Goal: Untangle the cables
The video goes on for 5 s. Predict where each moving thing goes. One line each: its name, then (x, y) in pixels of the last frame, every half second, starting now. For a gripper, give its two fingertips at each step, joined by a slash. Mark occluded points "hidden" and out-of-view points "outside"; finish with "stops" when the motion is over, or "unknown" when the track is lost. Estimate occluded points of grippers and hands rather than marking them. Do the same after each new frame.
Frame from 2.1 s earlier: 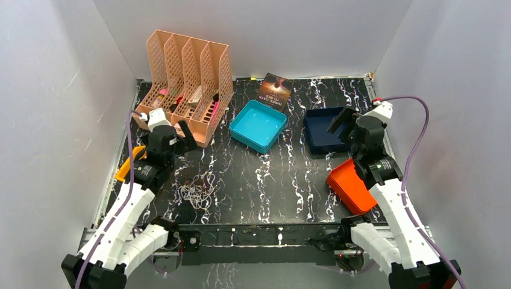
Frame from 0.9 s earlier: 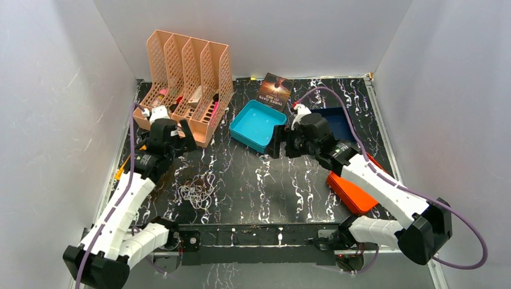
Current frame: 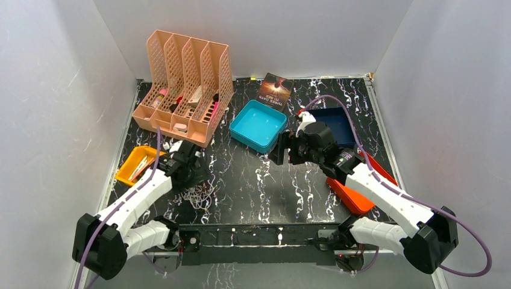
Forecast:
white cable: (196, 192) (208, 188) (226, 176) (239, 168) stops
brown cable: (197, 191) (214, 183) (235, 171) (248, 163) (249, 162) stops
black cable: (194, 196) (212, 187) (234, 174) (247, 165) stops
robot's left gripper: (184, 189)/(206, 178) (202, 187)/(223, 177) (239, 160)/(260, 155) (224, 156)/(247, 151) (215, 155)/(238, 151) (204, 144)/(229, 145) (200, 145)/(225, 148) (200, 145)/(225, 148) (195, 144)/(221, 145) (193, 143)/(218, 145) (217, 140)/(236, 152)
robot's right gripper: (269, 156)/(288, 153) (268, 156)/(286, 154) (279, 152)/(298, 152) (290, 154)/(309, 158) (272, 163)/(285, 165) (263, 155)/(272, 161) (257, 149)/(264, 157) (257, 148)/(260, 152) (256, 149)/(256, 149) (246, 143)/(246, 143) (248, 145)/(248, 145)

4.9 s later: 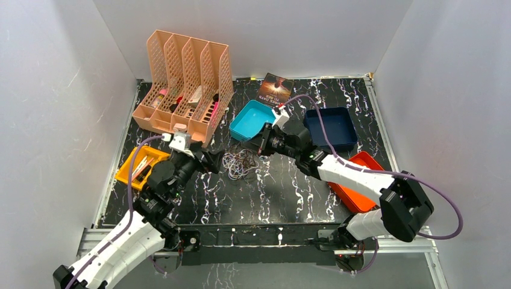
brown cable: (247, 160) (250, 157) (252, 152) (257, 147) (268, 137) (290, 130) (325, 121) (367, 121) (413, 128) (453, 146) (407, 122)
robot's left gripper: (203, 142)/(225, 149) (228, 142)/(245, 157) (245, 147)/(260, 165) (247, 156)/(259, 167) (243, 159)/(255, 168) (241, 161)/(252, 169) (239, 162)/(251, 170) (237, 164)/(249, 172) stops
robot's right gripper: (243, 145)/(243, 145) (256, 138)/(256, 138) (258, 134)/(258, 134) (263, 123)/(263, 123) (286, 97)/(286, 97) (329, 80)/(329, 80) (363, 77)/(363, 77) (417, 74)/(417, 74) (445, 71)/(445, 71) (502, 69)/(502, 69) (478, 66)/(478, 66)

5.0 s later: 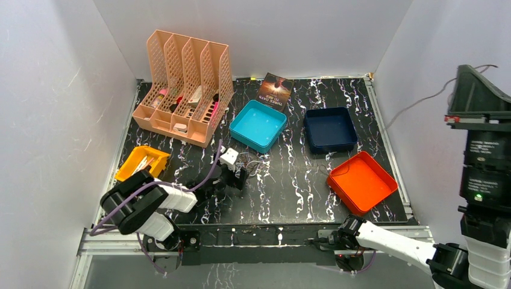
brown cable: (403, 120) (368, 113) (361, 113) (362, 132) (393, 140) (375, 146) (326, 133) (332, 112) (346, 108) (387, 125) (394, 141)
robot's right gripper: (461, 62)/(461, 62) (387, 61)/(387, 61) (377, 64)/(377, 64) (405, 67)/(405, 67) (428, 71)/(428, 71) (395, 72)/(395, 72) (326, 59)/(326, 59) (356, 28)/(356, 28) (392, 25)/(392, 25) (455, 26)/(455, 26) (450, 51)/(450, 51)

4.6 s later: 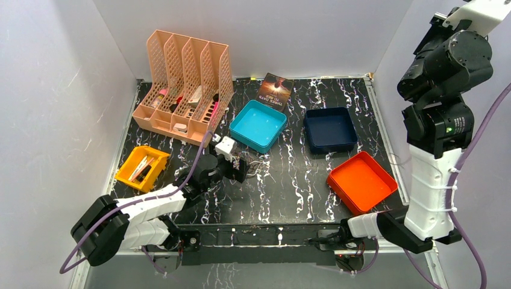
brown cable: (404, 140) (390, 142) (377, 145) (371, 157) (363, 168) (355, 175) (353, 177) (353, 178) (353, 180) (352, 181) (344, 179)
robot's left gripper: (230, 153)/(250, 164) (232, 153)/(252, 164) (233, 153)/(253, 165) (233, 154)/(253, 165) (234, 151)/(254, 163) (235, 145)/(255, 155) (232, 148)/(253, 158) stops
robot's right gripper: (455, 27)/(455, 27) (448, 52)/(448, 52) (423, 69)/(423, 69) (402, 86)/(402, 86) (376, 125)/(376, 125) (367, 138)/(367, 138) (380, 151)/(380, 151) (373, 159)/(373, 159) (355, 172)/(355, 172) (342, 174)/(342, 174) (325, 173)/(325, 173)

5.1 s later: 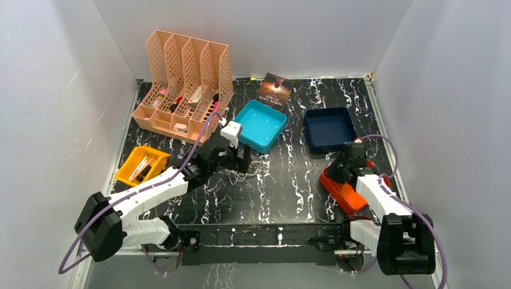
brown cable: (342, 178) (318, 175) (308, 172) stops
orange square tray: (355, 184) (331, 180) (320, 177) stops
robot's left gripper: (229, 151)/(251, 159) (226, 152)/(249, 159) (226, 152)/(248, 159) (227, 152)/(249, 159) (230, 154)/(252, 161) (229, 144)/(248, 148) (248, 149)/(259, 155) (244, 151)/(255, 158) (225, 154)/(242, 158) (221, 153)/(240, 157) (215, 154)/(238, 158)
robot's right gripper: (324, 173)/(324, 173) (293, 170)/(294, 170) (306, 160)/(315, 164) (310, 154)/(322, 156) (295, 157)/(305, 157) (289, 162)/(299, 162) (289, 164)/(297, 164) (279, 163)/(286, 163) (258, 154)/(265, 153) (252, 156)/(258, 156) (250, 156)/(250, 156)

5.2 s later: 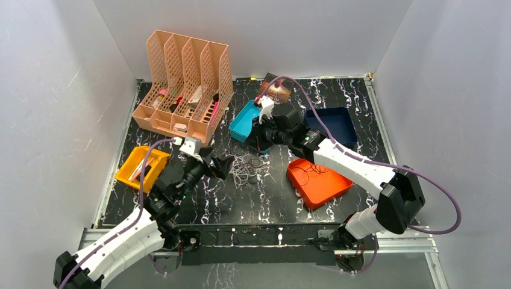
black cable: (252, 161) (248, 157) (247, 156) (246, 154) (247, 147) (247, 135) (251, 121) (270, 124) (308, 135) (320, 157) (320, 163)
robot's left gripper: (213, 147)/(234, 155) (227, 143)/(245, 160) (233, 136)/(251, 154) (242, 136)/(253, 148) (244, 151)/(249, 156) (241, 158)/(246, 162) (239, 163)/(244, 167) (226, 154)/(238, 160) (215, 146)/(236, 152) (210, 144)/(234, 146) (208, 146)/(232, 148)
robot's right gripper: (245, 142)/(245, 142) (240, 133)/(240, 133) (235, 135)/(235, 135) (232, 134)/(232, 134) (239, 124)/(239, 124) (248, 109)/(248, 109) (256, 95)/(256, 95) (287, 100)/(287, 100) (321, 122)/(321, 122) (335, 140)/(335, 140) (335, 147)/(335, 147)

